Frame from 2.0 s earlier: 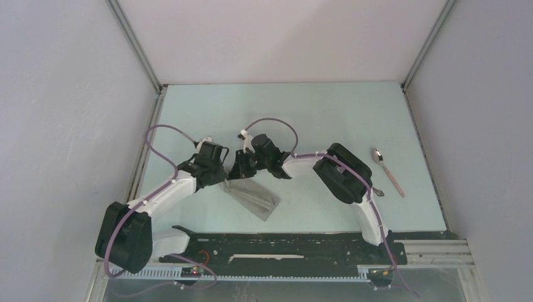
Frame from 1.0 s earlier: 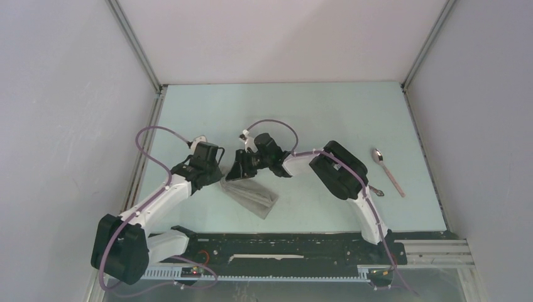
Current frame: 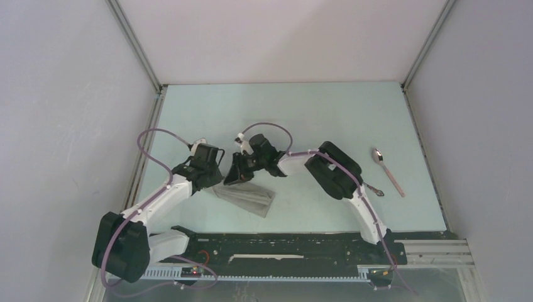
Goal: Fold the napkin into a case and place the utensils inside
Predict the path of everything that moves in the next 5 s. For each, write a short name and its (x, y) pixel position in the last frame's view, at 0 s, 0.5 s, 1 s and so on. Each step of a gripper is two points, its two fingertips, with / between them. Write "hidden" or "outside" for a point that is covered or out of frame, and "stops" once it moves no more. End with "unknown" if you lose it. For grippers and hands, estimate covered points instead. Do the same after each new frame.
robot's left gripper: (218, 178)/(218, 178) (206, 183)/(210, 181) (200, 193)/(202, 191) (204, 189)/(206, 187) (206, 181)/(206, 181) (214, 179)/(214, 179) (214, 179)/(214, 179) (214, 179)/(214, 179) (214, 179)/(214, 179) (214, 179)/(214, 179) (205, 187)/(208, 184)
robot's right gripper: (225, 182)/(228, 182) (235, 178)/(238, 177) (223, 186)/(225, 185) (214, 187)/(215, 186) (216, 185)/(216, 185) (219, 187)/(219, 187) (235, 194)/(243, 183) (243, 199)/(248, 189) (242, 205)/(247, 192) (244, 202)/(246, 198) (245, 200)/(245, 200)

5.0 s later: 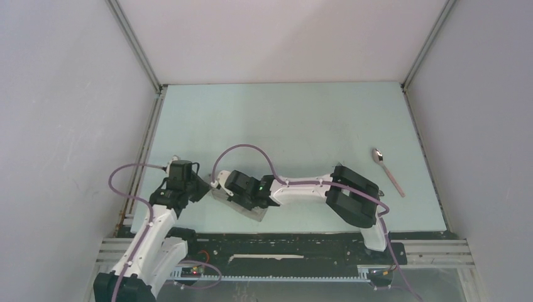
robot's left gripper: (208, 189)/(210, 187) (228, 203)/(228, 203) (230, 202)/(230, 202) (218, 198)/(219, 196) (226, 192)/(226, 192) (223, 192)/(225, 190) (222, 190)/(222, 190) (217, 190)/(217, 190) stops
robot's right gripper: (245, 200)/(245, 200) (244, 201)/(244, 201) (239, 206)/(239, 206) (239, 208)/(239, 208) (239, 209)/(240, 207) (234, 212)/(240, 206) (241, 218)/(246, 213) (236, 219)/(246, 209) (249, 224)/(256, 217) (240, 220)/(251, 201) (240, 219)/(246, 207)

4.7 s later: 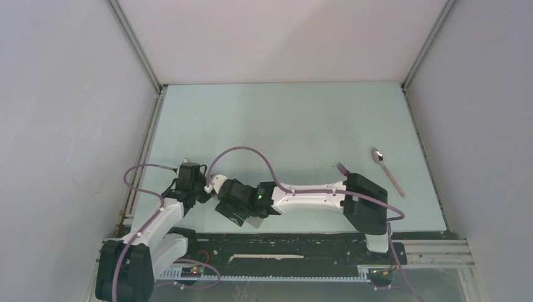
grey cloth napkin: (237, 199) (236, 199) (235, 200) (233, 203) (238, 193) (252, 188) stops
robot's left gripper: (216, 190)/(216, 190) (216, 190)/(216, 190) (216, 190)/(216, 190) (192, 171)/(199, 163) (184, 167)/(192, 159) (221, 178)/(229, 171) (237, 169)/(242, 164) (235, 167)/(242, 162) (240, 163)/(247, 158) (232, 154)/(242, 148) (225, 171)/(236, 167)
robot's right gripper: (235, 216)/(244, 201) (241, 222)/(247, 209) (245, 210)/(245, 210) (241, 213)/(241, 213) (245, 200)/(245, 200) (265, 193)/(270, 193) (256, 200)/(262, 197) (263, 209)/(270, 206) (265, 205)/(273, 203) (254, 211)/(266, 205) (246, 222)/(259, 218)

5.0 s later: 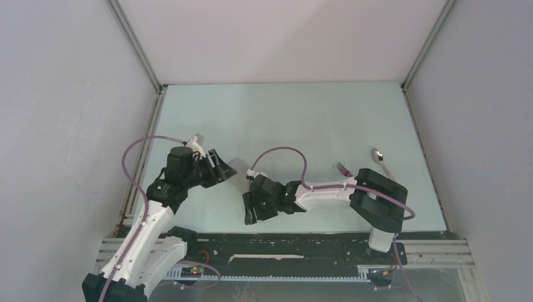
grey cloth napkin: (252, 188) (255, 188) (253, 189) (249, 188) (225, 186) (198, 184) stops
robot's left gripper: (224, 176)/(235, 171) (225, 181)/(238, 176) (227, 170)/(239, 164) (227, 166)/(239, 161) (228, 166)/(241, 162) (225, 168)/(238, 164) (224, 168)/(237, 165) (236, 175)/(247, 172) stops
robot's right gripper: (246, 222)/(258, 218) (265, 192)/(278, 189) (268, 186)/(276, 186) (259, 182)/(261, 182) (229, 179)/(229, 179) (201, 176)/(201, 176) (217, 168)/(228, 168) (328, 159)/(342, 166) (365, 166)/(367, 184) (370, 174)/(369, 186) (359, 177)/(359, 179)

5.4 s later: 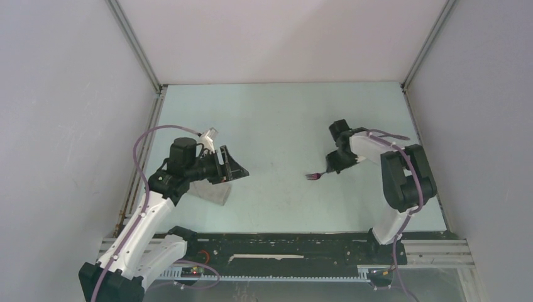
iridescent metal fork: (332, 170) (296, 177) (281, 168) (273, 161) (271, 159) (270, 159) (253, 159) (244, 151) (243, 146) (243, 144) (245, 149)
robot's left gripper: (237, 175)/(248, 173) (233, 173)/(245, 168) (248, 184)/(256, 176) (264, 190)/(270, 181) (271, 185)/(274, 180) (273, 179)/(274, 177) (259, 179)/(259, 179) (251, 174)/(251, 174) (254, 165)/(254, 165) (256, 163)/(256, 163) (247, 174)/(252, 159)
robot's right gripper: (329, 172)/(329, 172) (298, 180)/(298, 180) (280, 170)/(280, 170) (274, 158)/(274, 158) (272, 155)/(272, 155) (271, 157)/(271, 157) (262, 157)/(279, 156) (264, 165)/(268, 170) (257, 165)/(257, 168) (257, 167)/(257, 167) (260, 170)/(260, 170)

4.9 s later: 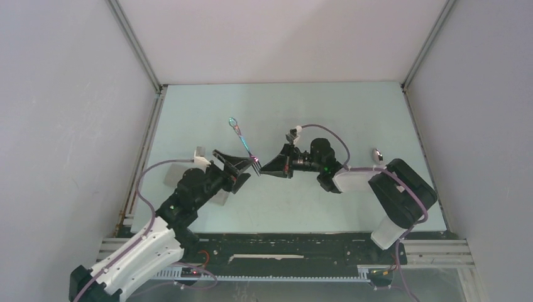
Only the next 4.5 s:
iridescent metal fork: (245, 148) (243, 159) (244, 161) (245, 161) stops
robot's left gripper: (249, 173)/(253, 159) (240, 172)/(248, 162) (247, 164)/(250, 159) (248, 167)/(253, 159) (249, 166)/(252, 164) (250, 167)/(253, 163) (254, 165)/(256, 163) stops
robot's right gripper: (260, 170)/(260, 170) (260, 179)/(260, 179) stops

